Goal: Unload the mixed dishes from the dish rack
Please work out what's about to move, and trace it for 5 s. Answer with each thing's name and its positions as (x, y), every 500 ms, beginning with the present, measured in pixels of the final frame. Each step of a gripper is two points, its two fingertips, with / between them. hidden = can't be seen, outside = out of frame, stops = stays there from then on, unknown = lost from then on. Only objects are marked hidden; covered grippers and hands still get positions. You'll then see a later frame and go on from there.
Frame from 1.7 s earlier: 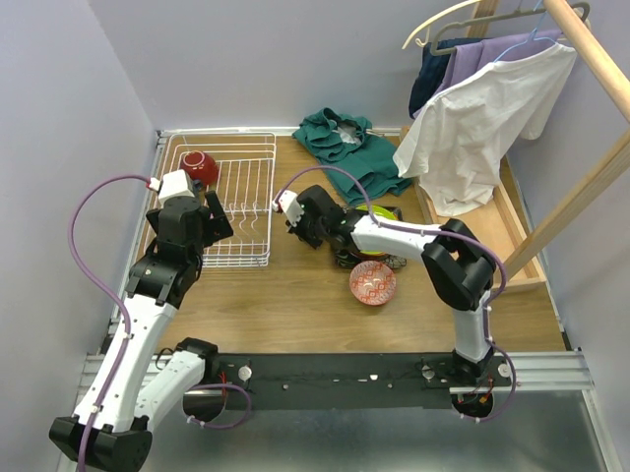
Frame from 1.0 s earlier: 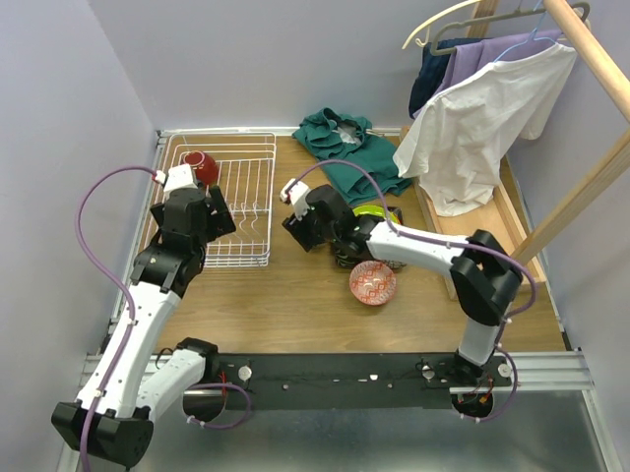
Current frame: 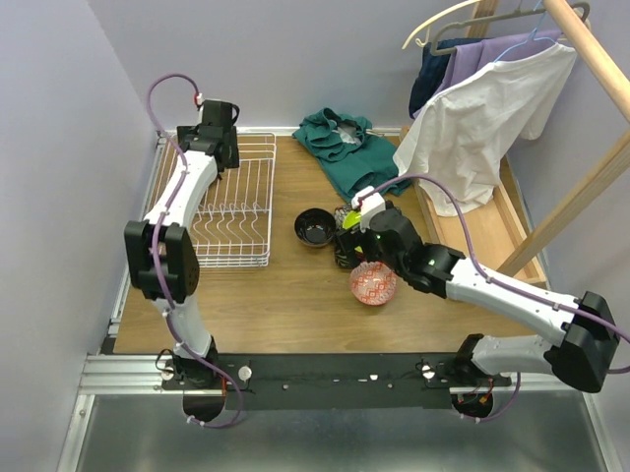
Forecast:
red bowl with white interior: hidden hidden (196, 165) (196, 165) (196, 165) (196, 165) (202, 166) (205, 162) (207, 147) hidden (227, 162)
robot's left gripper: (189, 164)/(221, 163) (185, 155)/(213, 168) (188, 156)/(212, 174) (195, 160)/(215, 180) (196, 160)/(212, 182) (199, 163)/(212, 180) (207, 163)/(220, 180) (208, 160)/(226, 174) (206, 143)/(229, 153) (210, 146)/(236, 147) (214, 162)/(239, 156)
robot's right gripper: (345, 244)/(375, 226) (361, 244)/(393, 227) (361, 247)/(391, 228) (362, 245)/(392, 226) (362, 246)/(391, 226) (361, 247)/(389, 227) (361, 245)/(389, 225) (359, 245)/(388, 224) (352, 243)/(380, 222) (329, 212)/(358, 195) (306, 192)/(331, 182)

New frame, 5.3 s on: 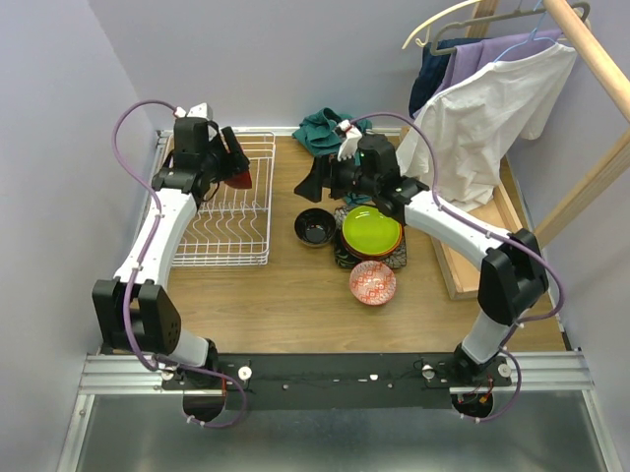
red bowl with white interior: (235, 170) (253, 170) (269, 174) (282, 182) (304, 199) (319, 211) (316, 218) stops
robot's left gripper: (223, 168)/(247, 160) (237, 175)/(258, 166) (254, 180)/(270, 172) (261, 188)/(276, 182) (215, 190)/(246, 185) (186, 203)/(222, 197) (184, 206)/(220, 200) (185, 204)/(221, 198) (176, 191)/(210, 184) (164, 194)/(194, 182) (170, 185)/(195, 168)
robot's right gripper: (295, 190)/(318, 184) (290, 179)/(309, 179) (282, 186)/(295, 189) (288, 190)/(288, 190) (313, 200)/(313, 200) (338, 213)/(338, 213) (334, 217)/(335, 217) (326, 218)/(345, 212) (339, 207)/(369, 197) (352, 218)/(382, 207) (354, 225)/(384, 211)

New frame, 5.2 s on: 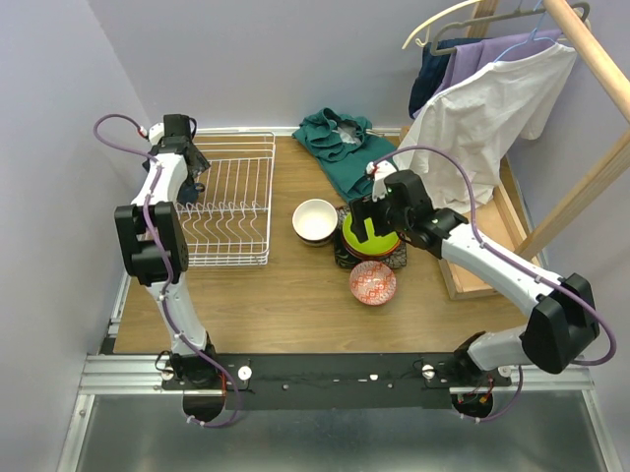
dark blue mug: (188, 191) (189, 190) (195, 188) (218, 175) (262, 185) (284, 198) (292, 207) (294, 215) (304, 233) (311, 256) (316, 260)
robot's left gripper: (172, 190)/(196, 173) (174, 194)/(195, 180) (179, 193)/(197, 181) (201, 174)/(220, 162) (247, 180)/(266, 175) (277, 202)/(292, 203) (286, 209)/(299, 213) (287, 218)/(299, 223) (223, 216)/(254, 214) (164, 229)/(201, 215) (149, 233)/(188, 219)
robot's right gripper: (352, 227)/(381, 213) (352, 229)/(381, 214) (350, 230)/(379, 216) (341, 230)/(368, 218) (326, 218)/(349, 208) (309, 208)/(323, 200) (304, 213)/(307, 207) (306, 217)/(306, 217) (318, 224)/(318, 224) (308, 266)/(308, 266) (312, 264)/(312, 264)

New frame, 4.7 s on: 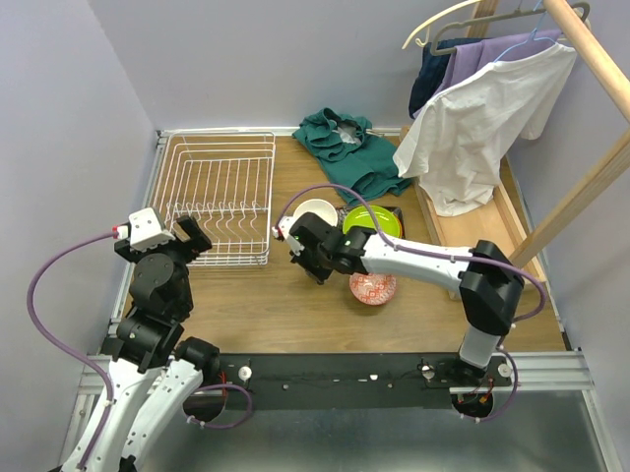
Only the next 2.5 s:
robot's left gripper: (153, 231)/(191, 217) (147, 234)/(187, 219) (139, 233)/(181, 220) (131, 247)/(173, 233) (122, 261)/(165, 248) (120, 292)/(157, 277)
robot's right gripper: (313, 269)/(313, 269) (307, 266)/(313, 256) (278, 235)/(302, 211) (378, 189)/(413, 188) (434, 217)/(469, 225) (471, 229)/(504, 237)

